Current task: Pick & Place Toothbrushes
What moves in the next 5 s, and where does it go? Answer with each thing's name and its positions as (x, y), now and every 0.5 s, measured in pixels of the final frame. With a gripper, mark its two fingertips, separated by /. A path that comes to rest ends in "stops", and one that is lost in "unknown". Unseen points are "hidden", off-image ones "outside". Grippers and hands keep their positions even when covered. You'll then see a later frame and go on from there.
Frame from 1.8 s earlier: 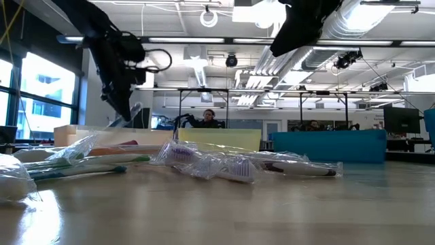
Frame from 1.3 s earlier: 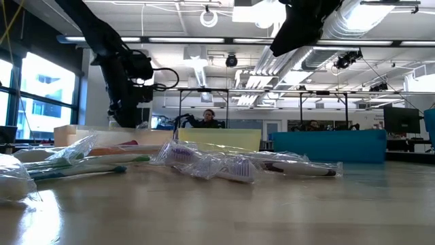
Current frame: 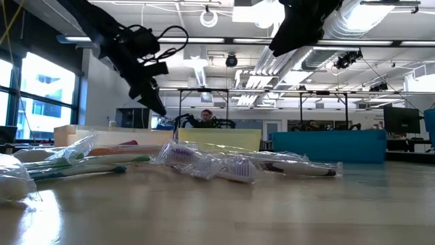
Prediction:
robot's left gripper: (164, 112)/(163, 114) (144, 94)/(143, 96) (142, 63)/(141, 65) (143, 62)/(141, 64) (147, 54)/(145, 58) (147, 51)/(145, 54) (142, 63)/(140, 66) (141, 65)/(139, 67) (141, 65)/(139, 67) (140, 67)/(137, 69) (137, 72)/(134, 74)
robot's right gripper: (271, 49)/(274, 55) (270, 49)/(274, 55) (268, 46)/(272, 52) (268, 46)/(272, 52) (267, 46)/(271, 51) (261, 39)/(267, 47) (254, 24)/(256, 33) (252, 61)/(251, 69) (262, 85)/(261, 90) (262, 118)/(262, 121) (251, 138)/(252, 139)

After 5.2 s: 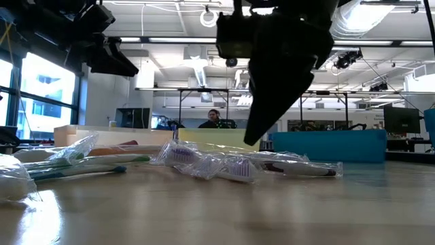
wrapped purple toothbrush: (256, 163) (257, 164) (259, 165) (261, 166) (272, 112) (285, 45) (338, 30) (384, 22) (406, 44) (428, 65) hidden
robot's right gripper: (245, 146)/(246, 146) (250, 169)/(251, 166) (253, 170)/(253, 168) (255, 171)/(255, 171) (239, 107)/(239, 107) (275, 49)/(275, 50) (338, 32)/(339, 32) (397, 17)/(397, 18) outside outside outside

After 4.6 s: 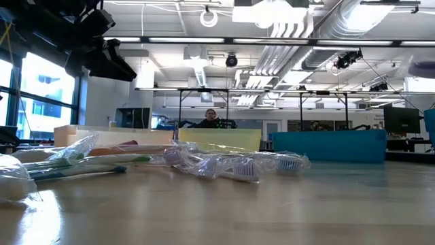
robot's right gripper: outside outside outside outside (357, 31)/(354, 43) (292, 73)/(290, 76) (251, 80)/(250, 83) (234, 76)/(232, 79) (227, 93)/(225, 93) (229, 124)/(227, 122) (234, 150)/(231, 146)

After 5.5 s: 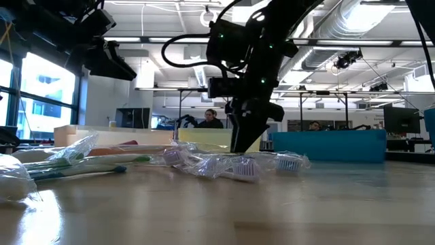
wrapped green toothbrush: (232, 152) (234, 152) (231, 135) (225, 96) (211, 66) (194, 38) (192, 35) (193, 36) (193, 36) (197, 61) (202, 86)
robot's left gripper: (136, 76)/(133, 78) (136, 76)/(133, 78) (136, 76)/(133, 78) (142, 66)/(139, 68) (169, 57)/(168, 57) (183, 34)/(182, 32) (191, 25)/(188, 22) (190, 24)/(190, 24) (190, 24)/(189, 24) (187, 45)/(187, 45) (203, 72)/(203, 72)
robot's right gripper: (237, 156)/(235, 153) (238, 161)/(238, 161) (237, 150)/(237, 150) (232, 98)/(232, 98) (213, 71)/(213, 71) (194, 43)/(194, 43) (193, 40)/(193, 41) (194, 43)/(194, 43) (195, 41)/(197, 43) (225, 36)/(230, 38) (234, 35)/(238, 41)

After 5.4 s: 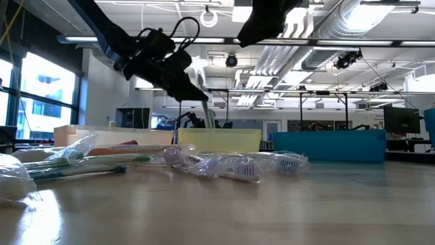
wrapped green toothbrush: (205, 105) (200, 115) (199, 118) (200, 120) hidden hidden hidden hidden hidden hidden hidden
robot's left gripper: (206, 101)/(206, 101) (201, 110)/(201, 110) (202, 110)/(202, 109) (209, 98)/(209, 99) (207, 95)/(208, 99) (210, 95)/(210, 95) (208, 99)/(208, 99) (184, 78)/(184, 78) (161, 67)/(161, 67) (136, 43)/(136, 43) (125, 43)/(125, 43)

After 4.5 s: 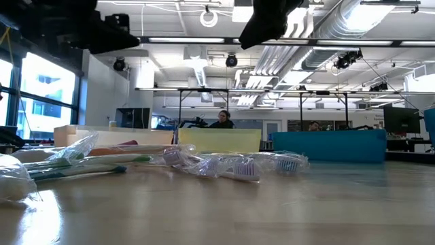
robot's left gripper: (136, 43)/(136, 43) (125, 43)/(125, 43) (125, 43)/(125, 43) (125, 43)/(125, 43) (126, 43)/(126, 43) (130, 45)/(130, 45) (127, 56)/(127, 56) (125, 73)/(125, 73) (118, 75)/(118, 75) (103, 63)/(103, 63) (108, 59)/(108, 59)
robot's right gripper: (241, 42)/(243, 47) (240, 41)/(243, 46) (240, 41)/(243, 47) (240, 41)/(243, 46) (237, 38)/(240, 44) (225, 28)/(226, 34) (225, 42)/(225, 42) (261, 22)/(261, 22) (266, 40)/(266, 41) (266, 50)/(266, 50) (266, 51)/(266, 51)

